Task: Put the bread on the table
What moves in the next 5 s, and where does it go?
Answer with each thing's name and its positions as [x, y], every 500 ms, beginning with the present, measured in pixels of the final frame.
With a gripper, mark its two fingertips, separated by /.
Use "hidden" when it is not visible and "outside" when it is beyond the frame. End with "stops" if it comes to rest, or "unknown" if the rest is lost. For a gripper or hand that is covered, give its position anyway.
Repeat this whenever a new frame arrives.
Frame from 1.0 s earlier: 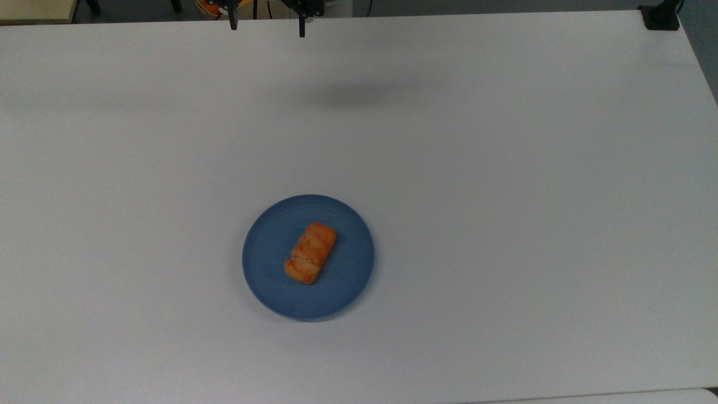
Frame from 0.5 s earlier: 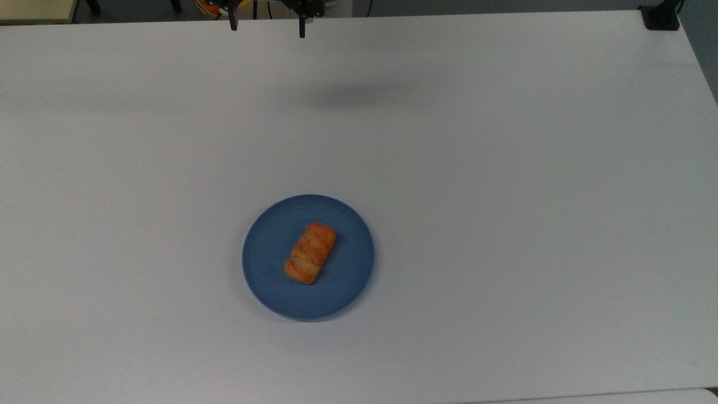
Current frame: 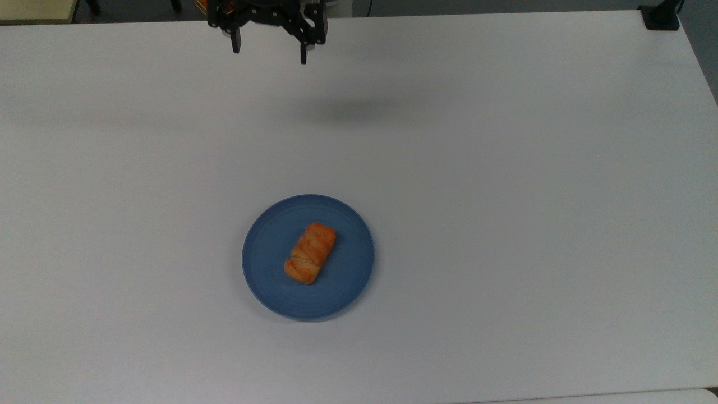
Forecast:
golden brown bread: [311, 252] [311, 252] [311, 252] [311, 252] [311, 252] [311, 252] [305, 251] [254, 236] [164, 239] [148, 261] [156, 261]
gripper: [240, 50]/[300, 60] [253, 126]/[308, 144] [274, 206]/[324, 227] [286, 243]/[334, 261] [290, 245]/[336, 262] [295, 249]/[328, 261] [301, 250]/[316, 255] [252, 234]/[269, 238] [149, 237]/[169, 239] [136, 260]/[158, 262] [141, 258]/[178, 260]

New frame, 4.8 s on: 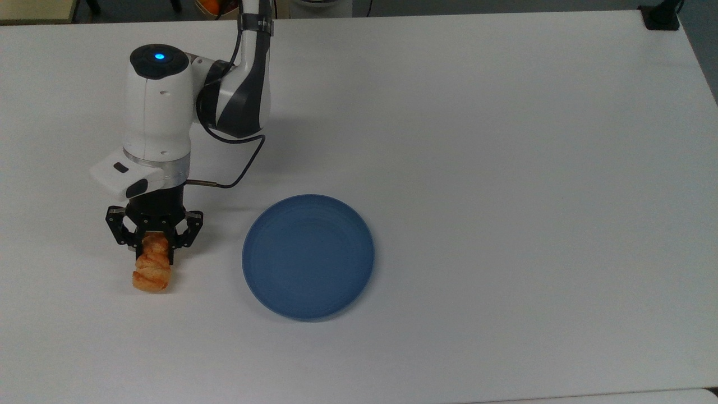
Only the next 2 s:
gripper: [141, 259]/[170, 261] [139, 257]/[181, 258] [129, 231]/[187, 233] [199, 137]/[261, 142] [243, 40]/[305, 45]

